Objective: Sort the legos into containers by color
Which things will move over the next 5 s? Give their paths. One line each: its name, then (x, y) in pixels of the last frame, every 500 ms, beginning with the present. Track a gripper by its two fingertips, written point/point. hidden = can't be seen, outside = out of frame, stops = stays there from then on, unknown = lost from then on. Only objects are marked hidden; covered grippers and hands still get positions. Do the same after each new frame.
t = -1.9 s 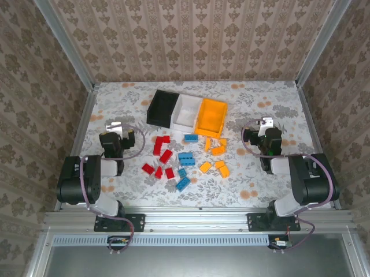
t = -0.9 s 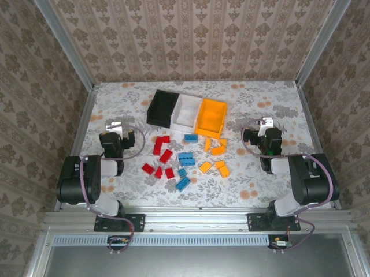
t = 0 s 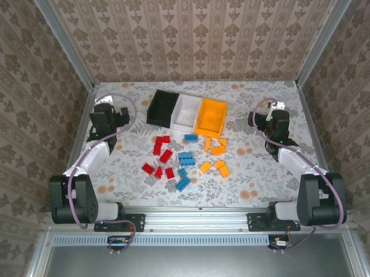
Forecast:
yellow curved lego brick: (224, 171) (224, 171) (224, 171) (224, 171) (224, 171) (225, 171) (225, 160) (226, 140) (224, 119) (218, 108) (215, 112)
robot's left gripper: (100, 113)/(121, 110) (116, 120)/(137, 117) (140, 134)/(158, 132) (146, 143)/(164, 141) (149, 146)/(166, 144) (149, 146)/(166, 144) (149, 146)/(166, 144) (149, 145)/(166, 141) (149, 147)/(165, 141) stops
robot's right gripper: (254, 113)/(275, 116) (247, 106)/(267, 112) (220, 138)/(237, 139) (219, 165)/(233, 164) (219, 172)/(231, 170) (222, 172)/(229, 170) (224, 168)/(230, 167) (223, 138)/(230, 138) (222, 115)/(228, 116) (215, 106)/(221, 107) (212, 110)/(217, 111)

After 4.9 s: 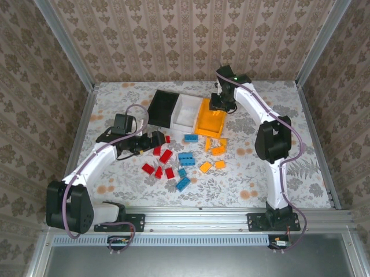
yellow curved lego brick: (216, 110) (210, 118) (209, 118) (209, 118) (209, 118) hidden hidden hidden (209, 118) stops
narrow yellow lego brick: (207, 144) (207, 144) (207, 144) (207, 144) (207, 144) (207, 144) (207, 143) (208, 125) (209, 107) (213, 112) (218, 114)
robot's right gripper: (213, 109)/(218, 110) (208, 117)/(215, 117) (208, 113)/(219, 113) (207, 146)/(219, 146) (203, 144)/(213, 145) (206, 144)/(213, 145) (208, 144)/(212, 144) (208, 117)/(213, 118) (210, 105)/(214, 106) (214, 112)/(218, 112) (214, 113)/(224, 113)

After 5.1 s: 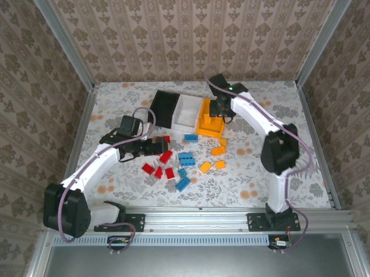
long blue lego brick: (191, 138) (191, 138) hidden hidden (191, 138) (189, 136) (183, 125) (185, 108) (187, 111) stops
robot's left gripper: (149, 151)/(166, 148) (166, 151)/(183, 153) (178, 143)/(195, 146) (182, 137)/(199, 141) (184, 135)/(199, 139) (184, 137)/(195, 140) (176, 114)/(188, 116) (180, 102)/(191, 104) (179, 103)/(194, 107) (165, 106)/(183, 110) (149, 134)/(167, 135)
robot's right gripper: (215, 114)/(226, 114) (218, 151)/(231, 151) (219, 149)/(232, 151) (224, 150)/(237, 153) (223, 149)/(236, 152) (222, 149)/(235, 152) (222, 150)/(235, 153) (225, 157)/(238, 160) (225, 159)/(238, 162) (216, 160)/(232, 160) (210, 153)/(226, 150)

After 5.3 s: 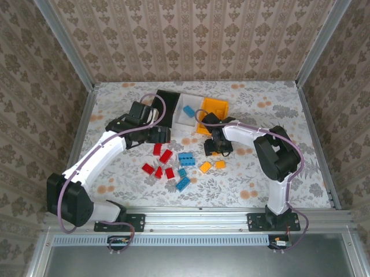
long yellow lego brick: (217, 151) (215, 131) (213, 112) (212, 112) (213, 117) (214, 122) (216, 126) stops
red lego brick: (157, 149) (157, 149) (157, 149) hidden hidden hidden (156, 146) (154, 128) (154, 112) (163, 107) (167, 116)
robot's left gripper: (148, 135)/(166, 136) (149, 135)/(168, 136) (149, 138)/(168, 138) (147, 151)/(165, 150) (146, 155)/(163, 154) (148, 151)/(161, 150) (151, 149)/(160, 149) (152, 148)/(157, 148) (151, 98)/(155, 97) (160, 106)/(166, 105) (154, 106)/(165, 105)
robot's right gripper: (211, 153)/(224, 151) (212, 148)/(224, 147) (208, 107)/(221, 108) (207, 111)/(219, 110) (206, 113)/(221, 112) (211, 117)/(228, 118) (212, 126)/(228, 127) (212, 126)/(228, 127) (214, 143)/(230, 146) (217, 151)/(235, 154) (218, 158)/(234, 160)

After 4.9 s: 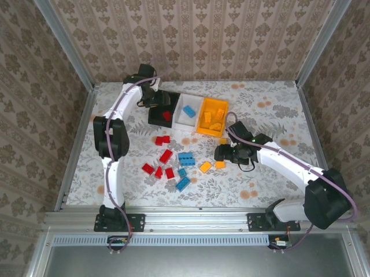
long blue lego brick: (187, 162) (187, 162) (187, 162) (187, 162) (187, 162) (187, 162) (187, 162) (187, 162) hidden hidden (189, 108)
long red lego brick: (166, 156) (166, 156) (166, 156) (165, 156) (160, 142) (151, 95) (163, 104) (165, 109) stops
robot's left gripper: (157, 105)/(167, 104) (150, 140)/(162, 141) (159, 152)/(170, 155) (162, 157)/(171, 160) (153, 143)/(159, 144) (149, 94)/(154, 94) (158, 100)/(166, 100) (155, 102)/(167, 101) (145, 116)/(160, 116) (142, 147)/(158, 147) (153, 154)/(169, 155)
robot's right gripper: (218, 157)/(234, 159) (215, 161)/(231, 162) (215, 165)/(231, 166) (211, 166)/(227, 167) (202, 162)/(218, 162) (181, 157)/(198, 155) (178, 161)/(195, 158) (179, 163)/(195, 160) (183, 162)/(195, 160) (187, 135)/(200, 134) (184, 106)/(197, 106)

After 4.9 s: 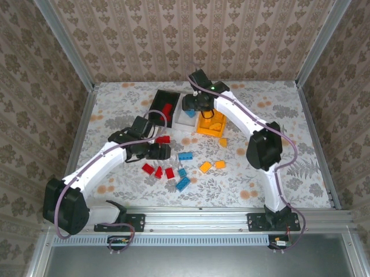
small yellow lego brick: (220, 164) (220, 164) (220, 164) (220, 164) (220, 164) (221, 164) (220, 146) (214, 114) (213, 117) (215, 119) hidden
long blue lego brick: (190, 108) (186, 108) (187, 115) (188, 121) (188, 121) (188, 121) (188, 121) (188, 121) (188, 121) hidden hidden
robot's left gripper: (152, 153)/(167, 154) (155, 156)/(171, 156) (160, 158)/(177, 159) (174, 155)/(191, 157) (176, 154)/(193, 157) (176, 154)/(193, 158) (176, 154)/(193, 158) (175, 155)/(191, 159) (177, 156)/(193, 160) (179, 155)/(195, 158) (180, 155)/(194, 158)
robot's right gripper: (187, 106)/(199, 106) (180, 107)/(193, 106) (185, 107)/(201, 106) (216, 145)/(233, 145) (214, 161)/(229, 160) (216, 164)/(225, 164) (217, 142)/(226, 142) (209, 110)/(218, 111) (208, 108)/(223, 109) (211, 120)/(226, 122) (210, 123)/(225, 125)

